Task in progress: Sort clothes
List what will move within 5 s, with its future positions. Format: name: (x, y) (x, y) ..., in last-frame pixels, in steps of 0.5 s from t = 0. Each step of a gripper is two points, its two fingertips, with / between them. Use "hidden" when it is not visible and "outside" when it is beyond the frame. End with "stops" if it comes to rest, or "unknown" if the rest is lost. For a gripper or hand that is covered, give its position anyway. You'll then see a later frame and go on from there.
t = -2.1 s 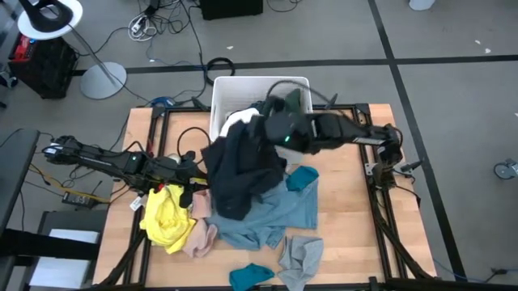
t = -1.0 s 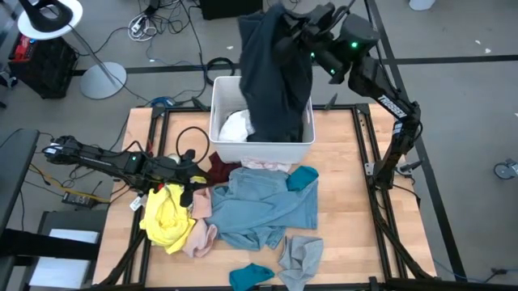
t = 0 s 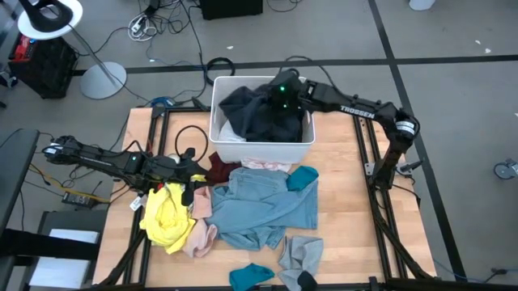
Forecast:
teal sock with white tag: (302, 178) (302, 178) (302, 178) (302, 178) (302, 178) (302, 178) (302, 178) (300, 177) (302, 178) (302, 163) (282, 128)
robot's right gripper: (265, 102)/(265, 102) (276, 124)/(276, 124) (274, 132)/(274, 132) (272, 118)/(276, 113) (294, 128)/(298, 121) (304, 168)/(307, 160) (303, 182)/(307, 176) (297, 189)/(301, 183) (305, 183)/(305, 183) (310, 167)/(310, 167) (288, 121)/(289, 121)

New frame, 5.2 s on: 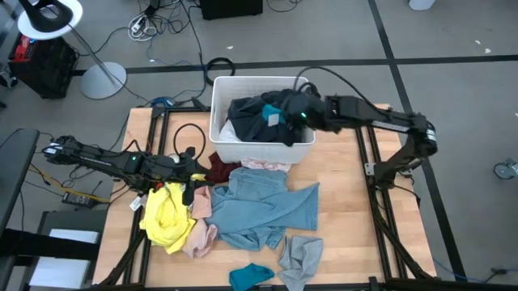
teal sock with white tag: (274, 114) (272, 120) (276, 127) stops
teal sock: (250, 276) (250, 276) (250, 276) (250, 276) (250, 276) (250, 276) (251, 276) (251, 272) (245, 246) (246, 189) (246, 159)
robot's left gripper: (215, 174)/(215, 182) (215, 173)/(215, 182) (216, 173)/(216, 181) (223, 189)/(223, 197) (230, 211)/(230, 220) (234, 246)/(235, 255) (237, 262)/(240, 271) (238, 265)/(241, 272) (231, 250)/(231, 250) (230, 173)/(230, 173) (232, 125)/(232, 125)
robot's right gripper: (283, 115)/(283, 114) (278, 121)/(281, 117) (291, 124)/(295, 118) (316, 135)/(321, 129) (325, 168)/(329, 163) (315, 194)/(318, 188) (312, 223)/(314, 217) (312, 235)/(314, 229) (310, 229)/(312, 223) (300, 212)/(303, 205) (297, 214)/(299, 208)

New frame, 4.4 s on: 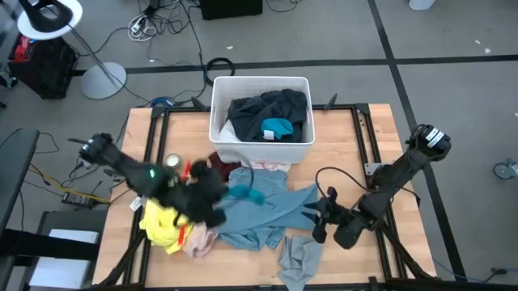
teal sock: (246, 195) (246, 165) (245, 135) (244, 133) stops
pink sock: (200, 201) (200, 201) (200, 201) (200, 201) (200, 201) (200, 201) (200, 201) (201, 201) (205, 192) (225, 145) (253, 100)
robot's left gripper: (229, 189)/(229, 189) (234, 131)/(234, 131) (231, 113)/(232, 115) (232, 119)/(236, 126) (223, 125)/(226, 133) (207, 158)/(210, 165) (198, 178)/(201, 184) (194, 190)/(195, 191) (204, 177)/(204, 177) (215, 128)/(215, 128) (241, 66)/(241, 66)
robot's right gripper: (302, 213)/(304, 206) (297, 214)/(299, 207) (295, 209)/(297, 202) (287, 196)/(289, 189) stops

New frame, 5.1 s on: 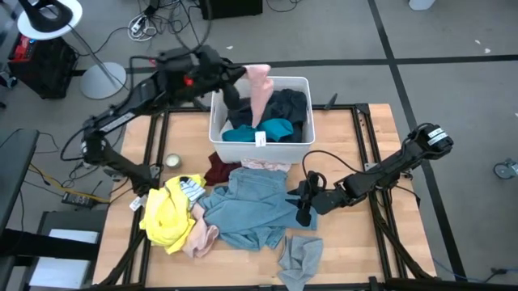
pink sock: (259, 91) (274, 120) stops
yellow shirt: (169, 213) (169, 213) (169, 213) (169, 213) (169, 213) (169, 213) (169, 213) (170, 214) (172, 214) (175, 215) (187, 197)
striped sock: (191, 190) (191, 190) (191, 190) (191, 190) (191, 190) (191, 190) (191, 190) (192, 190) (197, 192) (201, 193) (220, 196)
robot's left gripper: (248, 68)/(248, 68) (267, 101)/(267, 101) (264, 125)/(268, 128) (263, 116)/(267, 120) (240, 109)/(245, 116) (206, 147)/(211, 155) (189, 188)/(194, 194) (177, 205)/(182, 210) (179, 219)/(180, 219) (181, 205)/(181, 205) (184, 175)/(184, 175)

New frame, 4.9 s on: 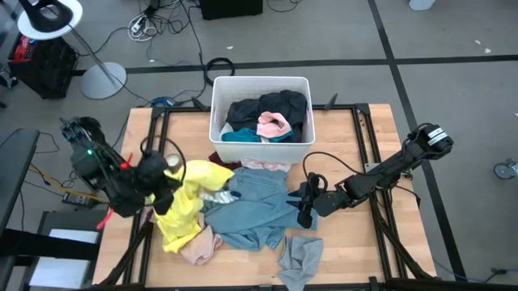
yellow shirt: (185, 201) (194, 182) (209, 162) (228, 138) (249, 96) (259, 116) (260, 124) stops
robot's left gripper: (183, 183)/(183, 183) (188, 154)/(188, 154) (200, 137)/(200, 137) (223, 89)/(223, 89) (239, 5)/(239, 5) (247, 83)/(247, 83) (258, 119)/(258, 119) (254, 120)/(255, 121) (253, 118)/(257, 121) (261, 116)/(264, 120) (260, 131)/(261, 131)
robot's right gripper: (287, 202)/(289, 195) (287, 202)/(289, 195) (287, 202)/(289, 195) (287, 202)/(289, 195) (288, 206)/(290, 199) (287, 200)/(289, 193) (285, 197)/(287, 191) (285, 197)/(287, 191) (285, 192)/(286, 186) stops

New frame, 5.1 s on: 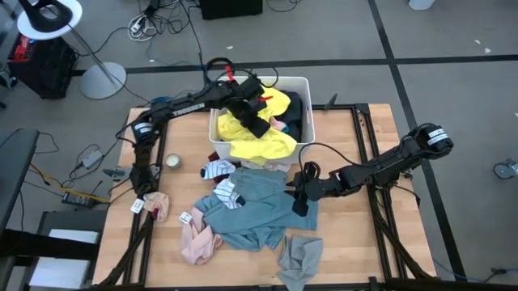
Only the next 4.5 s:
robot's left gripper: (262, 131)/(262, 131) (261, 141)/(261, 141) (266, 120)/(266, 120) (271, 119)/(271, 119) (274, 138)/(274, 138) (267, 141)/(267, 141) (270, 125)/(270, 125) (280, 114)/(280, 114) (280, 131)/(280, 131) (273, 140)/(273, 140)

